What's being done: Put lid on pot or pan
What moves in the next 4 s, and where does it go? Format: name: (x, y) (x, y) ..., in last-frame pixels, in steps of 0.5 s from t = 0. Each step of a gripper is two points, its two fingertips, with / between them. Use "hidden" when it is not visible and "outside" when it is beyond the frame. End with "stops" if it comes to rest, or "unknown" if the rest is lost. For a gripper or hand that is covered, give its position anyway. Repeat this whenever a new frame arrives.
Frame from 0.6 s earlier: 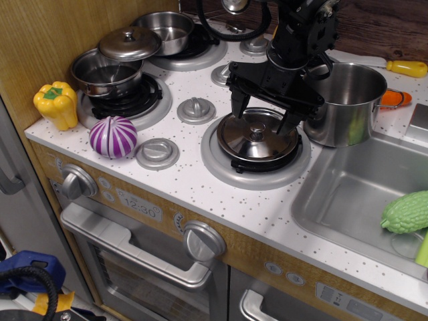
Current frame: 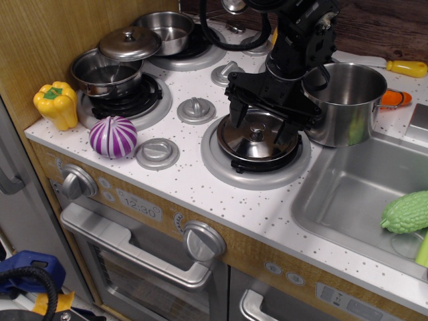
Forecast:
shiny steel lid: (257, 135) (257, 135) (257, 135) (257, 135) (253, 136) (253, 88) (281, 64) (321, 58) (334, 62)
black robot gripper: (235, 128)/(279, 144) (234, 130)/(278, 143) (233, 132)/(277, 142) (237, 134)/(267, 142) (241, 134)/(259, 141) (241, 85)/(261, 94) (269, 63)/(290, 71) (307, 57)/(330, 64) (320, 62)/(342, 68)

